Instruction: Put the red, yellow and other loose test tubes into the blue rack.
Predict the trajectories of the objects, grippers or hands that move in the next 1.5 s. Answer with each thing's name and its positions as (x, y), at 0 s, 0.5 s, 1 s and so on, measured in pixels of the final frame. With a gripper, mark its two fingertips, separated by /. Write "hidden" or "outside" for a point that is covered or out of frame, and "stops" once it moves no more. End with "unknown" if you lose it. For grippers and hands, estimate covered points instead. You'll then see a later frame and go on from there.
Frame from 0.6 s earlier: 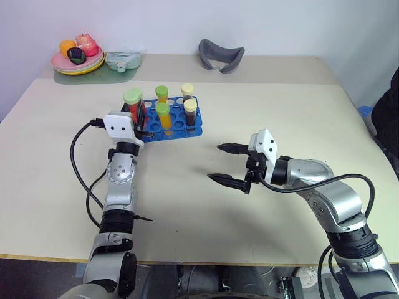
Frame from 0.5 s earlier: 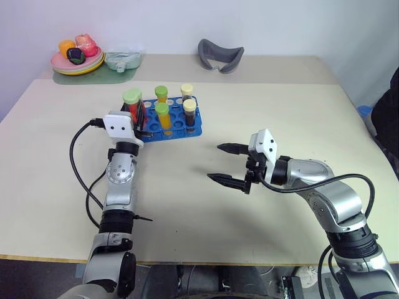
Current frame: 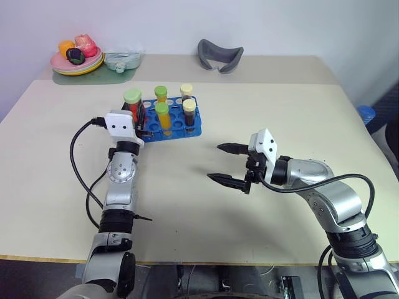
red test tube with light green cap: (133, 109) (136, 119) stops
left gripper: (125, 102)/(141, 100) (125, 109)/(143, 109) (112, 127)/(134, 133) (98, 145)/(125, 156)
right gripper: (217, 146)/(207, 175) (217, 146)/(207, 175) (244, 146)/(232, 172) (270, 146)/(257, 169)

